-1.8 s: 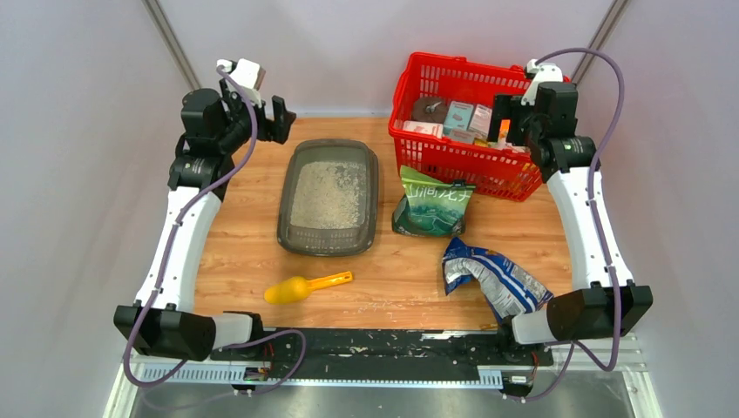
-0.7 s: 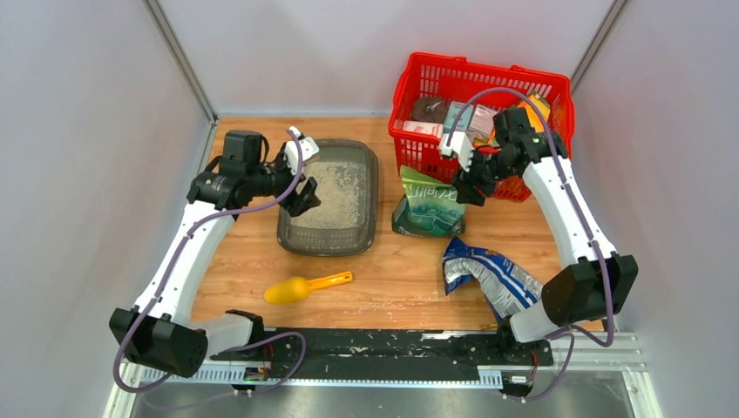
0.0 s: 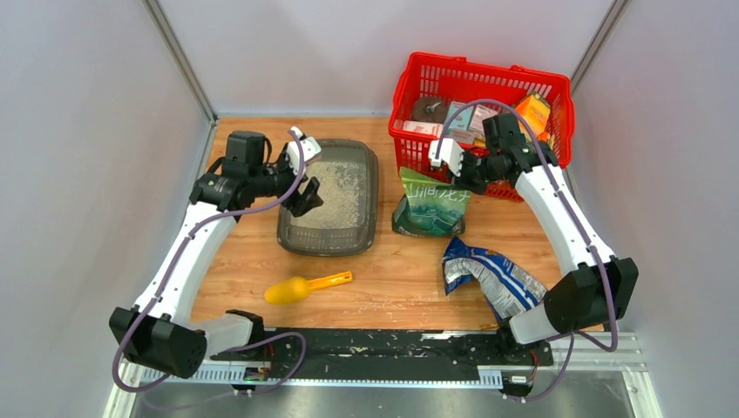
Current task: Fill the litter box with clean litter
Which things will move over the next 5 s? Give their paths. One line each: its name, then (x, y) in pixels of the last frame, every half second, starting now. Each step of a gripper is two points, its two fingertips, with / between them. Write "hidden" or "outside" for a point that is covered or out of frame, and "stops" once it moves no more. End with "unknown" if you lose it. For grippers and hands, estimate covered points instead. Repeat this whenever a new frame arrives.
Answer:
black bag clip: (457, 186) (461, 188) (456, 208) (444, 235) (415, 278) (415, 286) stops
blue and white crumpled bag: (497, 278) (497, 278) (497, 278) (497, 278) (496, 278) (495, 279) (500, 282) (508, 281) (521, 272) stops
robot's left gripper: (310, 181)/(323, 202) (315, 182)/(328, 203) (320, 182)/(333, 202) (317, 186)/(331, 205) (304, 194)/(321, 212) (304, 200)/(322, 217) (307, 216)/(321, 237) (315, 210)/(328, 231) (360, 154)/(376, 169) (396, 160)/(414, 161) (419, 169)/(419, 169)
robot's right gripper: (454, 185)/(454, 185) (463, 186)/(463, 186) (485, 178)/(485, 178) (445, 235)/(445, 234) (411, 278)/(411, 278) (413, 287)/(412, 274) (437, 281)/(435, 254) (484, 282)/(484, 261) (471, 232)/(486, 203) (463, 201)/(486, 190) (465, 200)/(488, 194)

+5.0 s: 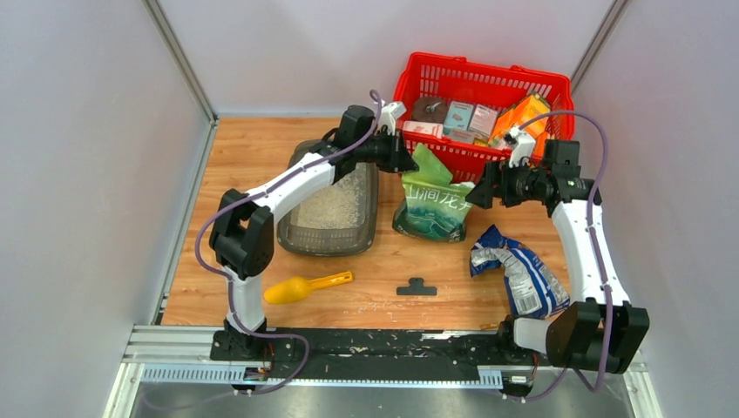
green litter bag: (434, 199) (423, 204) (419, 205) (416, 206) (415, 207) (415, 207) (416, 207) (421, 200) (427, 196) stops
robot's left gripper: (419, 168)/(419, 168) (404, 177)/(404, 177) (421, 165)/(422, 167) (406, 172)/(406, 172) (406, 172)/(406, 172) (407, 173)/(407, 173) (409, 173)/(409, 173) (418, 155)/(418, 155) (420, 158)/(420, 159) (386, 142)/(392, 161) (301, 262)/(301, 291)
robot's right gripper: (466, 198)/(490, 193) (466, 172)/(488, 177) (462, 171)/(482, 177) (459, 170)/(482, 174) (440, 175)/(468, 173) (433, 190)/(465, 184) (452, 190)/(482, 192) (460, 181)/(460, 181) (474, 184)/(476, 184) (454, 176)/(483, 177) (453, 163)/(484, 155)

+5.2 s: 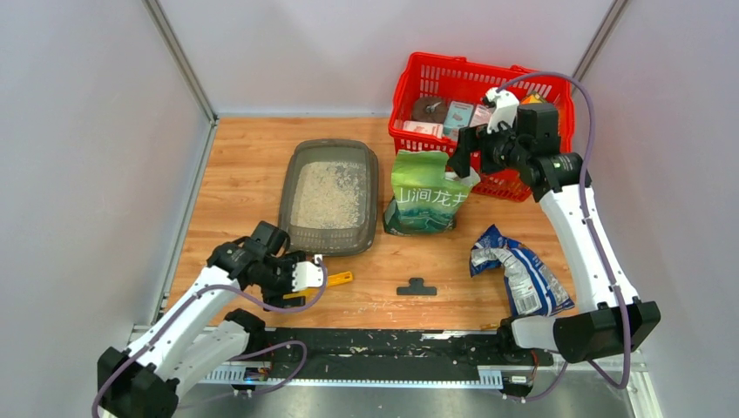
yellow plastic scoop: (304, 288) (309, 281) (332, 256) (362, 210) (361, 211) (359, 212) (366, 202) (375, 190) (378, 185) (380, 178) (380, 177)
robot's left gripper: (289, 278)/(288, 306) (292, 278)/(293, 297) (318, 244)/(313, 267) (344, 207)/(339, 227) (345, 208)/(340, 228) (343, 210)/(339, 230) (321, 184)/(331, 217) (335, 164)/(345, 193) (330, 161)/(342, 186) (350, 169)/(351, 173) (355, 170)/(355, 170)
robot's right gripper: (448, 163)/(479, 154) (445, 164)/(476, 153) (425, 178)/(444, 150) (400, 225)/(389, 184) (391, 213)/(379, 191) (387, 207)/(382, 200) (394, 201)/(392, 191) (392, 196)/(392, 188) (394, 189)/(396, 182) (390, 188)/(393, 181) (420, 139)/(438, 130)

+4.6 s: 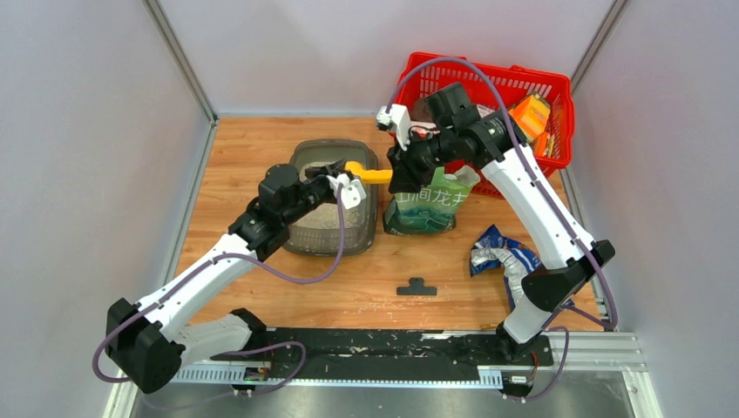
yellow plastic scoop: (379, 176) (380, 178) (383, 180) (388, 179) (392, 177) (394, 175) (425, 148) (476, 124) (486, 141) (488, 149) (483, 157)
robot's left gripper: (348, 165)/(348, 165) (360, 173)/(360, 173) (375, 182)/(375, 182) (381, 175)/(381, 175) (385, 174)/(385, 174) (388, 175)/(388, 175) (387, 160)/(396, 177) (402, 142)/(411, 160) (405, 141)/(413, 159) (407, 146)/(415, 163) (415, 160)/(416, 162)
robot's right gripper: (391, 190)/(394, 181) (418, 139)/(435, 130) (406, 152)/(419, 142) (408, 157)/(418, 151) (407, 159)/(415, 154) (406, 161)/(410, 157) (420, 144)/(424, 142) (491, 112)/(496, 111) (497, 131)/(504, 131) (496, 139)/(503, 139) (493, 142)/(500, 141)

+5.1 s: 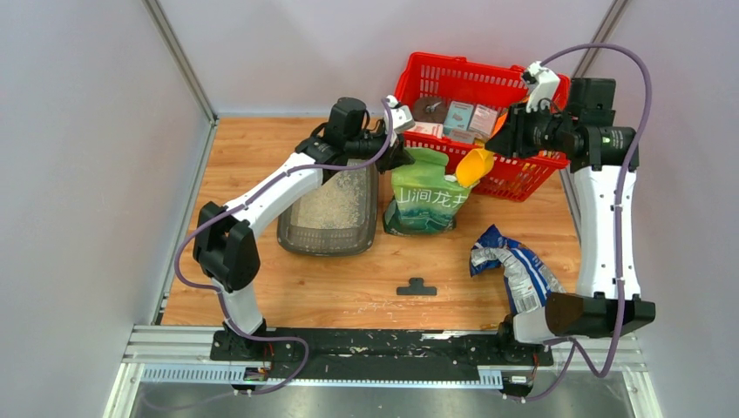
yellow plastic scoop: (482, 158) (473, 167) (470, 170) (468, 172) (460, 178) (454, 181) (446, 184) (435, 191) (428, 195) (426, 196) (440, 192)
green litter bag: (426, 194) (425, 196) (422, 199) (419, 202) (417, 204) stops
robot's left gripper: (416, 161)/(416, 161) (413, 167)/(413, 167) (408, 169)/(408, 169) (404, 172)/(404, 172) stops
robot's right gripper: (487, 145)/(494, 143) (473, 155)/(479, 151) (466, 165)/(471, 158) (469, 171)/(475, 165) (460, 169)/(467, 164) (452, 178)/(458, 173) (451, 171)/(459, 170) (441, 186)/(448, 185) (432, 191)/(439, 189) (432, 191)/(437, 191) (449, 185)/(451, 188)

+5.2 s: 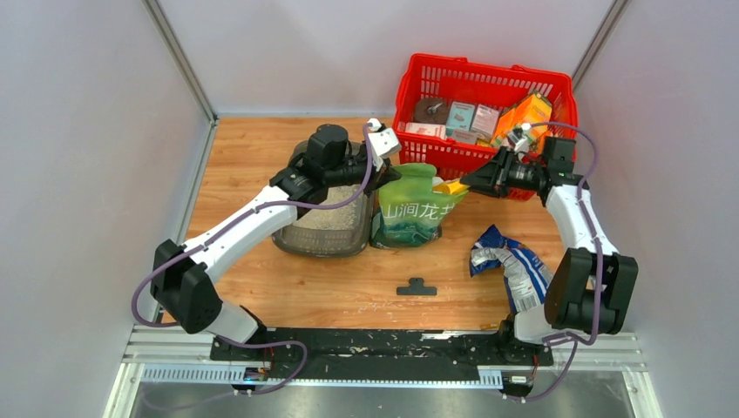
yellow plastic scoop: (447, 189) (454, 188) (460, 187) (466, 185) (470, 184) (470, 183) (470, 182) (473, 180) (467, 170) (449, 160) (401, 161)
robot's left gripper: (400, 174)/(400, 174) (399, 175)/(399, 175) (399, 176)/(399, 176) (400, 177)/(400, 177) (398, 177)/(398, 177) (397, 177)/(397, 177) (397, 177)/(397, 177) (396, 175)/(396, 175) (386, 144)/(396, 160) (350, 127)/(363, 144) (314, 145)/(328, 163)
robot's right gripper: (461, 180)/(463, 183) (471, 179)/(472, 183) (481, 175)/(481, 179) (486, 176)/(485, 181) (491, 174)/(491, 178) (498, 171)/(498, 176) (500, 171)/(500, 176) (503, 167)/(502, 171) (511, 149)/(510, 154) (475, 141)/(474, 147) (412, 132)/(412, 137)

